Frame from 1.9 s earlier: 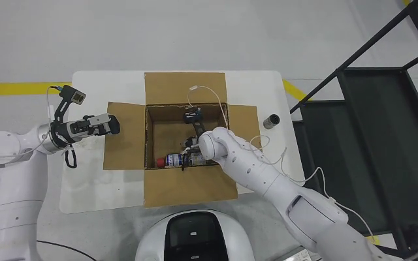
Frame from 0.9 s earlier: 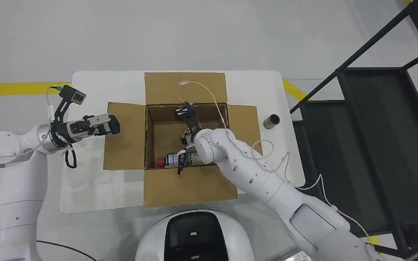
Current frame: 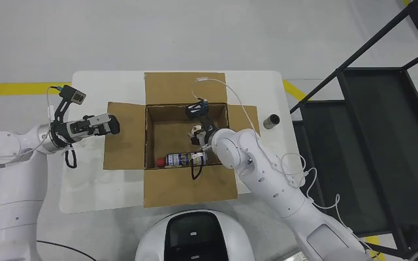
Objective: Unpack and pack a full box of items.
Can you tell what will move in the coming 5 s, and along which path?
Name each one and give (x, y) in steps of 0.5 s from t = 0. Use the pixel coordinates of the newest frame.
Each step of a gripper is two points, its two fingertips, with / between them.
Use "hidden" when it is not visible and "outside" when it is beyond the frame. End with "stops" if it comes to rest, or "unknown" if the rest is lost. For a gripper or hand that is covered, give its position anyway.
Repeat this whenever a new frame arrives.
round metal flange: (197, 131) (197, 131) (201, 128) (256, 137) (274, 146) (270, 146) (271, 145) (271, 144) hidden hidden hidden
robot's left gripper: (122, 123)/(108, 117) (122, 123)/(108, 117) (122, 123)/(108, 117) (122, 123)/(108, 117) (122, 123)/(108, 117) (122, 123)/(108, 117) (122, 123)/(108, 117) (122, 123)/(108, 117) (119, 121)/(105, 116) (120, 118)/(99, 110) (122, 118)/(104, 111)
robot's right gripper: (188, 135)/(199, 130) (188, 135)/(199, 130) (191, 133)/(202, 128) (245, 135)/(256, 132) (266, 148)/(276, 148) (263, 143)/(273, 145) (263, 142)/(276, 143) (267, 135)/(298, 141) (228, 126)/(260, 116) (189, 148)/(216, 120) (189, 154)/(210, 121)

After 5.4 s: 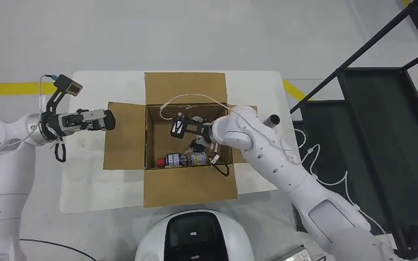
blue spray can with red cap: (182, 160) (183, 158) (184, 157) (184, 148) (183, 135) (185, 128) (210, 123) (232, 123) (242, 123) (271, 146) (271, 149)
robot's right gripper: (186, 156)/(196, 121) (185, 163)/(190, 130) (183, 166)/(189, 135) (184, 157)/(187, 143) (183, 144)/(187, 130) (180, 139)/(183, 123) (205, 137)/(210, 119) (223, 136)/(230, 118) (232, 136)/(238, 118) (260, 156)/(268, 142) (259, 157)/(268, 142)

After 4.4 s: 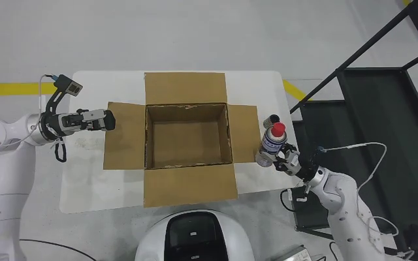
blue spray can with red cap: (271, 145) (271, 148) (285, 151) (291, 156) (286, 157) (285, 152) (285, 154) (285, 158) (285, 158) (287, 157) (300, 154)
robot's right gripper: (260, 153)/(269, 138) (259, 157)/(268, 142) (284, 151)/(293, 140) (279, 157)/(290, 150) (277, 159)/(288, 152) (275, 152)/(287, 146) (270, 156)/(287, 148) (277, 174)/(303, 161) (275, 165)/(300, 154) (275, 159)/(287, 153) (287, 157)/(298, 148)

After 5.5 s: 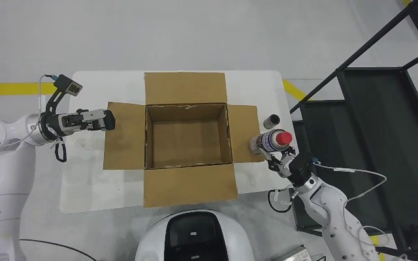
blue spray can with red cap: (271, 142) (271, 142) (227, 138) (201, 135) (203, 140) (194, 146) (189, 156) stops
robot's right gripper: (256, 148)/(269, 136) (257, 148)/(269, 136) (210, 144)/(219, 127) (199, 146)/(206, 129) (201, 153)/(204, 135) (195, 157)/(195, 141) (193, 167)/(193, 130) (222, 154)/(240, 119) (241, 153)/(263, 124) (265, 142)/(291, 123) (263, 151)/(287, 137)

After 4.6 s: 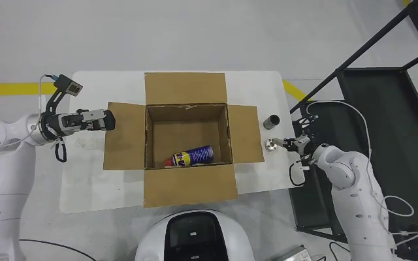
round metal flange: (271, 144) (271, 144) (271, 144) (273, 141) (275, 130) (245, 123) (224, 121) (208, 128) (198, 136) (198, 139) (198, 141)
robot's right gripper: (271, 142)/(297, 126) (261, 151)/(285, 137) (260, 149)/(283, 139) (264, 144)/(272, 141) (274, 132)/(283, 128) (234, 128)/(241, 119) (216, 127)/(222, 118) (198, 132)/(203, 121) (194, 140)/(198, 131) (191, 146)/(198, 126) (211, 142)/(226, 110)

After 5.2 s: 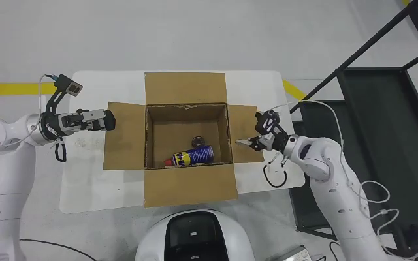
gray metal tube: (271, 121) (271, 121) (271, 121) (271, 121) (271, 121) (272, 117) (274, 108) (241, 114) (215, 119) (199, 122) (178, 131)
robot's right gripper: (235, 145)/(255, 114) (245, 143)/(267, 115) (265, 122)/(292, 110) (261, 122)/(287, 114) (258, 122)/(283, 115) (264, 117)/(274, 115) (266, 105)/(276, 101) (222, 116)/(230, 104) (209, 123)/(217, 112) (184, 129)/(191, 116) (173, 138)/(177, 126)

